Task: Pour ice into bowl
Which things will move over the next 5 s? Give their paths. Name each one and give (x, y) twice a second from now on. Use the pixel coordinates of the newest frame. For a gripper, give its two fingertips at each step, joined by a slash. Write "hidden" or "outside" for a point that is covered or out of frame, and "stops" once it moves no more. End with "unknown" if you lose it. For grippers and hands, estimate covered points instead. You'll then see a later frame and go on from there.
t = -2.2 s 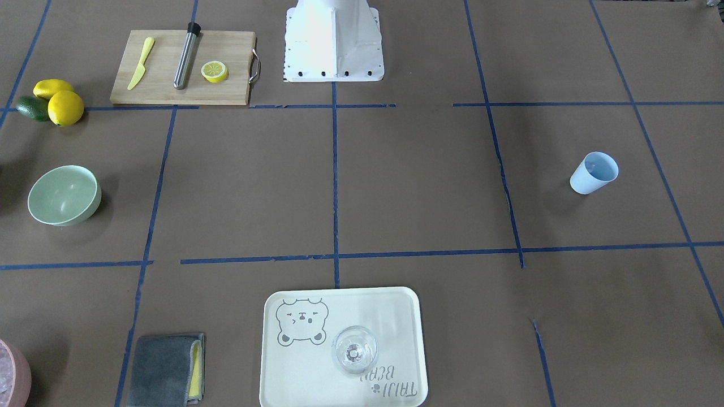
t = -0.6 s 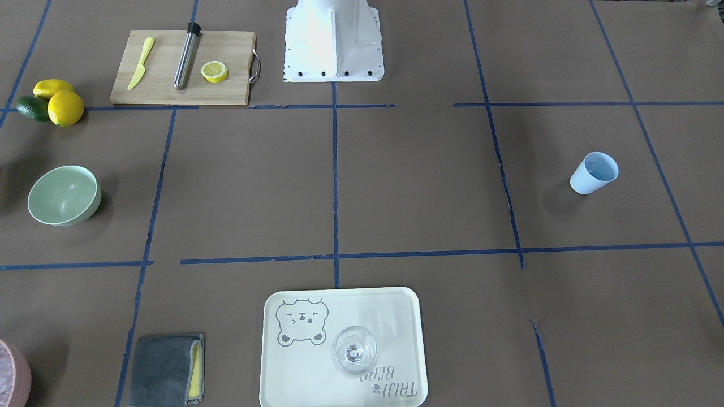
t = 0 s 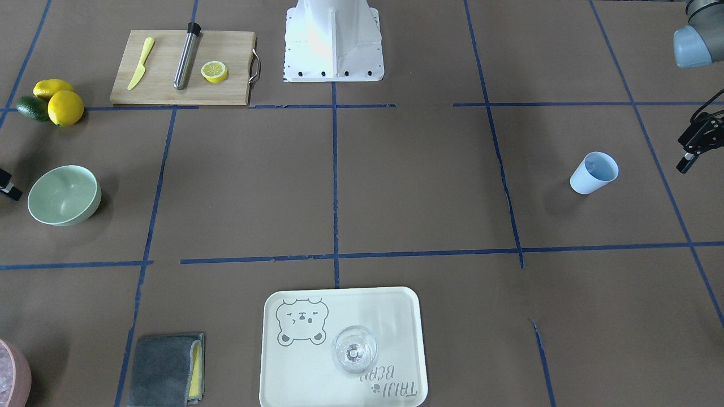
green bowl: (65, 196) (65, 196) (65, 196) (71, 195) (77, 194) (135, 189) (225, 183) (264, 173) (295, 164) (327, 156) (358, 155)
robot's left gripper: outside/(683, 171) (713, 183)/(666, 175) (709, 184)/(662, 175) (699, 185)/(654, 177) (664, 181)/(621, 173) (650, 146)/(608, 141) (648, 139)/(606, 136) (618, 143)/(580, 142) (615, 150)/(578, 151) (613, 161)/(576, 163) (607, 169)/(570, 172)
robot's right gripper: (19, 197)/outside (56, 200)/(26, 202) (62, 200)/(40, 201) (54, 198)/(53, 198) (54, 197)/(52, 197) (105, 197)/(103, 197) (201, 188)/(200, 188) (264, 167)/(262, 166) (284, 161)/(282, 161) (300, 159)/(298, 159) (349, 159)/(347, 159)

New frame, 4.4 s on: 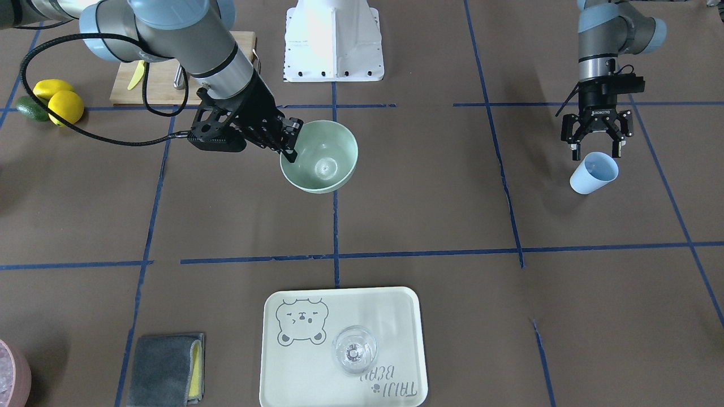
green bowl: (319, 156) (351, 155) (383, 154) (407, 155) (418, 158) (428, 162) (435, 171) (436, 177) stops
light blue cup: (594, 173) (594, 173) (594, 173) (595, 174) (600, 175) (604, 177) (604, 175) (595, 176) (578, 170) (560, 160) (541, 150)
robot's left gripper: (616, 158)/(578, 161) (607, 167)/(570, 170) (602, 176)/(566, 179) (605, 178)/(569, 182) (609, 181)/(575, 184) (613, 186)/(585, 189) (618, 185)/(586, 187) (611, 186)/(580, 187) (596, 188)/(563, 189) (588, 176)/(552, 180) (563, 160)/(530, 166)
robot's right gripper: (293, 159)/(292, 159) (340, 159)/(339, 159) (365, 157)/(363, 157) (375, 157)/(373, 156) (380, 155)/(378, 155) (394, 159)/(392, 159) (410, 173)/(408, 172) (414, 176)/(401, 176) (414, 169)/(374, 169) (324, 167)/(282, 169) (272, 167)/(231, 171)

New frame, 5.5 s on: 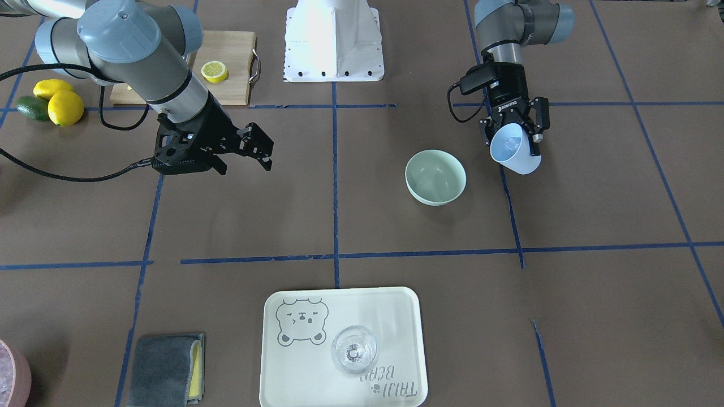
light blue cup: (515, 148) (502, 149) (489, 150) (486, 152) (490, 155) (488, 150) (486, 144) (496, 139) (517, 136) (559, 148) (602, 160)
clear ice cubes: hidden hidden hidden hidden (441, 173) (436, 177) (431, 181) stops
robot's left gripper: (537, 156)/(508, 164) (497, 156)/(478, 165) (493, 153)/(485, 163) (496, 157)/(495, 167) (494, 156)/(498, 166) (494, 156)/(499, 166) (492, 150)/(495, 160) (496, 140)/(488, 146) (537, 148)/(513, 150) (607, 170)/(573, 169) (621, 176)/(585, 170)
robot's right gripper: (269, 167)/(228, 171) (271, 166)/(230, 171) (273, 166)/(232, 171) (273, 166)/(232, 170) (274, 166)/(233, 169) (275, 165)/(235, 169) (279, 163)/(238, 167) (283, 161)/(242, 165) (305, 155)/(265, 159) (333, 145)/(293, 148) (352, 141)/(313, 145)

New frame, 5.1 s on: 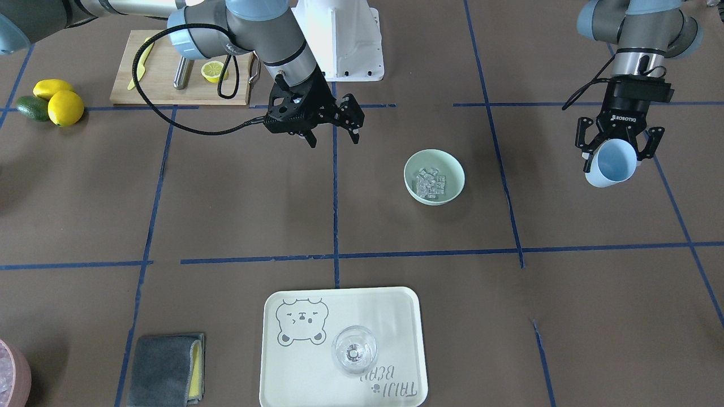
light blue cup: (611, 163) (619, 168) (626, 174) (619, 174) (610, 173) (602, 173) (599, 174) (596, 175) stops
robot's left gripper: (623, 178)/(588, 172) (648, 186)/(614, 185) (637, 187)/(610, 186) (618, 182)/(592, 182) (614, 182)/(587, 183) (613, 184)/(585, 185) (609, 184)/(581, 185) (606, 185)/(578, 185) (603, 186)/(576, 186) (601, 187)/(574, 187) (607, 183)/(570, 184)
robot's right gripper: (356, 141)/(317, 145) (362, 140)/(323, 144) (367, 136)/(328, 140) (373, 137)/(334, 140) (413, 160)/(374, 160) (426, 171)/(388, 171) (427, 180)/(389, 178) (420, 181)/(394, 179) (412, 177)/(410, 177) (415, 182)/(413, 182) (414, 186)/(412, 185)

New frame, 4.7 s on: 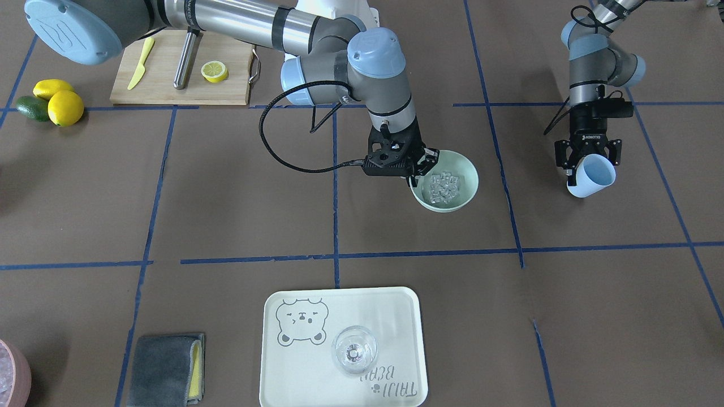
green bowl: (445, 181) (443, 181) (441, 182) (437, 181) (399, 164) (334, 146) (250, 158) (186, 165) (135, 171) (88, 182) (72, 186)
clear ice cubes: (442, 188) (441, 188) (440, 188) (436, 187) (401, 171) (338, 153) (256, 165) (194, 172) (146, 176) (101, 186) (86, 191)
robot's left gripper: (601, 186)/(574, 187) (606, 183)/(569, 184) (607, 181)/(569, 181) (609, 181)/(571, 181) (615, 170)/(575, 168) (624, 168)/(582, 166) (647, 175)/(601, 173) (695, 193)/(641, 187) outside/(681, 202) outside/(694, 202) outside/(706, 203)
robot's right gripper: (415, 184)/(413, 183) (414, 186)/(412, 186) (411, 186)/(409, 186) (409, 185)/(407, 185) (375, 170)/(373, 170) (280, 148)/(278, 148) (206, 162)/(204, 162) (158, 168)/(156, 168) (117, 176)/(115, 176) (61, 191)/(60, 191) (49, 185)/(32, 187)

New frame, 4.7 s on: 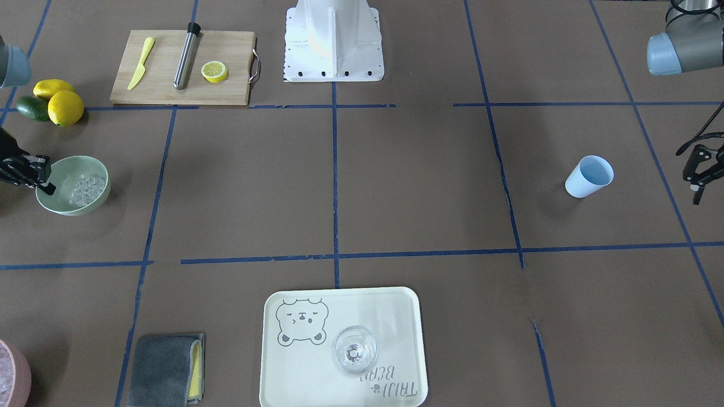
robot's left gripper: outside/(699, 202) outside/(707, 203) outside/(710, 198) outside/(720, 187) outside outside stops
robot's right gripper: (55, 191)/(53, 191) (47, 183)/(24, 186) (14, 181)/outside outside outside outside outside outside outside outside outside

